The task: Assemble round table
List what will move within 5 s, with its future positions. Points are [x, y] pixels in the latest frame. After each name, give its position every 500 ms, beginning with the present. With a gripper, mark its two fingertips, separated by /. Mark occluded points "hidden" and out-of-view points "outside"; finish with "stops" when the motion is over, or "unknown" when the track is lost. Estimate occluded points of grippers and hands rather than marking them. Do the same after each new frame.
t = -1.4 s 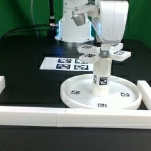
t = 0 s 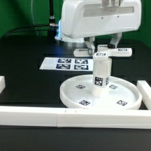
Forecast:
gripper: [95, 55]/[109, 52] [95, 54]/[113, 53] [95, 53]/[113, 54] [97, 53]/[113, 55] [100, 53]/[109, 56] [105, 53]/[105, 56] [106, 48]/[106, 53] [108, 43]/[110, 47] [105, 43]/[125, 45] [101, 45]/[128, 44] [101, 45]/[130, 42]

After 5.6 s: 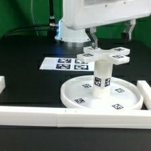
gripper: [99, 47]/[122, 41] [101, 48]/[115, 42] [101, 51]/[107, 44] [101, 54]/[107, 47] [100, 57]/[106, 50] [99, 59]/[105, 51] [99, 58]/[104, 53] [97, 58]/[107, 53] [95, 57]/[113, 54] [94, 56]/[114, 56] [95, 55]/[112, 57]

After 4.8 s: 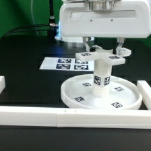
gripper: [95, 55]/[113, 56] [97, 55]/[110, 57] [100, 55]/[108, 58] [103, 55]/[103, 58] [105, 51]/[105, 55] [107, 43]/[109, 46] [107, 40]/[129, 43] [104, 42]/[132, 42] [101, 43]/[130, 41] [100, 45]/[125, 40] [103, 48]/[115, 41]

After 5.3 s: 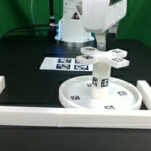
gripper: [104, 49]/[110, 41] [101, 54]/[104, 46] [101, 59]/[103, 50] [99, 62]/[102, 53] [99, 61]/[101, 55] [95, 60]/[104, 55] [93, 59]/[110, 57] [93, 58]/[112, 58] [95, 57]/[114, 59] [97, 57]/[114, 60] [100, 57]/[109, 60]

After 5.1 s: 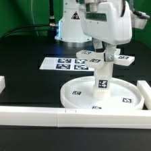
gripper: [101, 57]/[109, 60] [103, 57]/[106, 61] [105, 46]/[112, 51] [101, 48]/[117, 51] [101, 50]/[128, 51] [97, 52]/[128, 50] [104, 52]/[128, 49] [104, 54]/[122, 49] [107, 57]/[111, 50] [108, 58]/[104, 50] [108, 61]/[104, 52]

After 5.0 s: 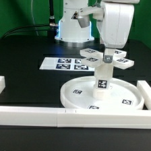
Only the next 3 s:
gripper: [108, 61]/[104, 52] [106, 60]/[104, 54] [104, 60]/[102, 54] [102, 59]/[108, 54] [99, 58]/[112, 55] [95, 57]/[114, 57] [95, 56]/[114, 58]

